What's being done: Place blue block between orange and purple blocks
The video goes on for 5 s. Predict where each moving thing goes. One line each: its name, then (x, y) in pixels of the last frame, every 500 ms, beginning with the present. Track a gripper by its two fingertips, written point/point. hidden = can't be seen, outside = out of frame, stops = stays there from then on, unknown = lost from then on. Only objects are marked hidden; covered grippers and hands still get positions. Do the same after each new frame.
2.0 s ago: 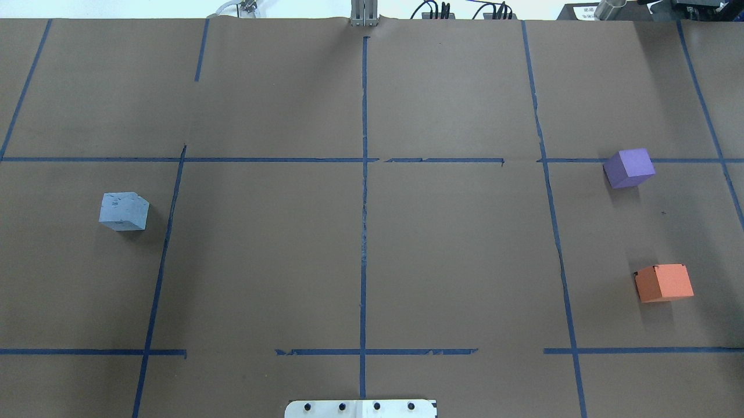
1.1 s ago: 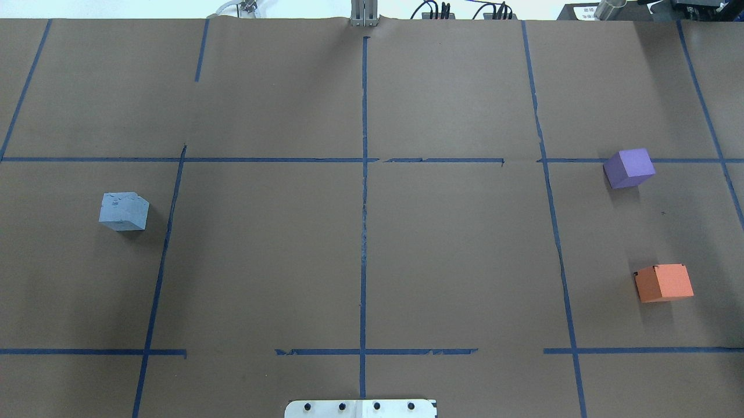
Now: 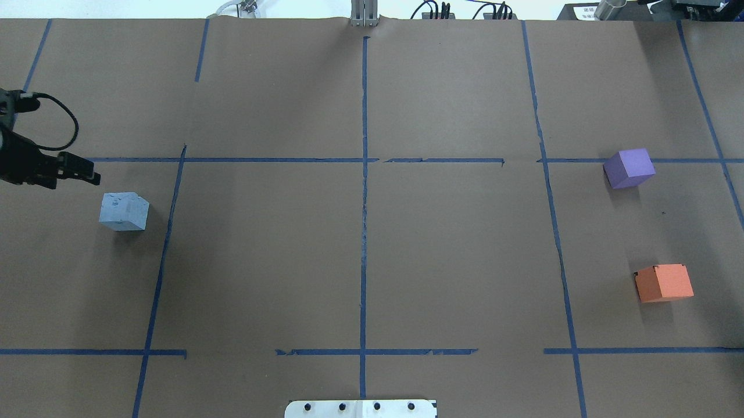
light blue block: (123, 211) (123, 211) (123, 211) (136, 205) (216, 196) (342, 207) (358, 215) stops
robot's left gripper: (54, 182)/(95, 178) (98, 202)/(138, 199) (113, 217)/(153, 216) (128, 216)/(154, 215) (241, 203)/(268, 204) (339, 216)/(366, 215) (347, 229)/(377, 228) (316, 195)/(361, 193) (169, 132)/(217, 140) outside outside
robot's right gripper: outside outside outside outside outside outside outside outside outside (688, 169)/(732, 163) (579, 190)/(626, 185)

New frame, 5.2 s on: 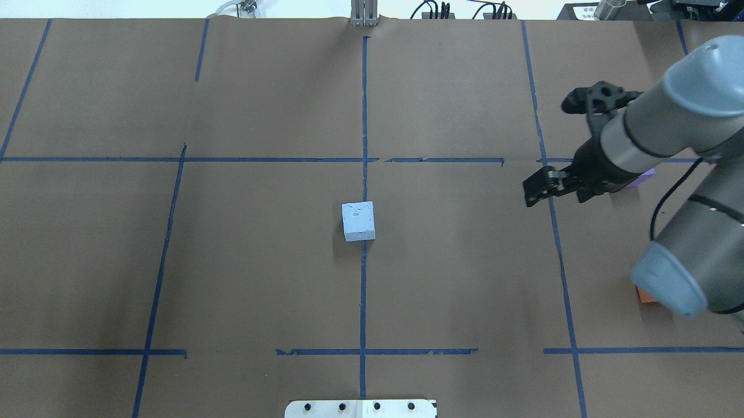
light blue block: (358, 221) (358, 221) (358, 221) (358, 221) (358, 221) (358, 221) (361, 209) (434, 212) (527, 218) (621, 225) (641, 232)
robot's right gripper: (521, 205)/(568, 201) (412, 220)/(461, 220) (333, 212)/(380, 214) (336, 217)/(381, 215) (339, 227)/(382, 224) (341, 229)/(378, 226) (342, 219)/(369, 217) (417, 201)/(446, 198) (552, 220)/(580, 216) (608, 232)/(634, 230) (628, 241)/(653, 238)

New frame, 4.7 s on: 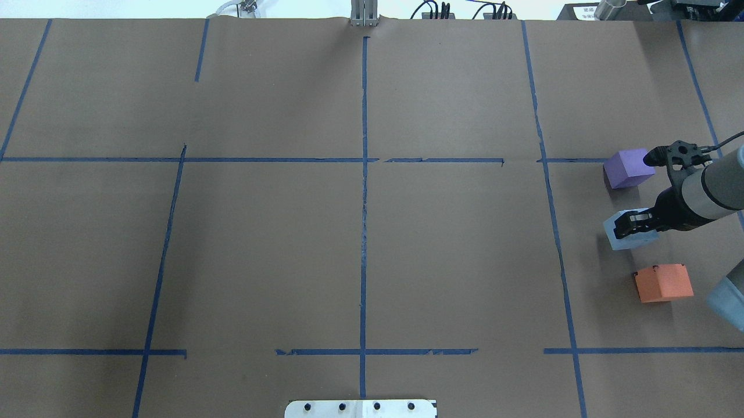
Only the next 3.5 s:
light blue block: (630, 229) (647, 234) (658, 237) stops
robot's right gripper: (614, 235)/(639, 233) (637, 241)/(663, 238) (656, 223)/(698, 219) (741, 200)/outside outside outside stops

